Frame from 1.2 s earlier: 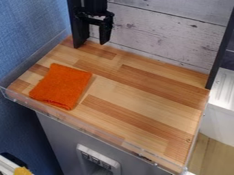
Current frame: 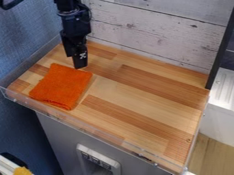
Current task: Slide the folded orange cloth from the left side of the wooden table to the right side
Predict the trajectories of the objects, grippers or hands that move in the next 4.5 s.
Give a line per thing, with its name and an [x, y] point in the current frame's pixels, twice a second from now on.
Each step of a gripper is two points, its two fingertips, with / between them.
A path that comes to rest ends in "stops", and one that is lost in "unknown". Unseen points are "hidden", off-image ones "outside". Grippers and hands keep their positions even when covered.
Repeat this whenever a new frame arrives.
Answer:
folded orange cloth: [61, 86] [61, 86] [61, 86] [62, 87] [64, 87] [106, 94] [142, 101] [156, 107] [163, 113] [163, 113]
black robot gripper: [81, 67]/[71, 56] [75, 73]/[68, 64] [70, 78]/[66, 72] [69, 82]/[66, 79] [73, 85]/[69, 84] [111, 91]/[107, 90] [144, 98]/[140, 97] [159, 104]/[153, 102] [167, 109]/[157, 106] [158, 92]/[132, 85]

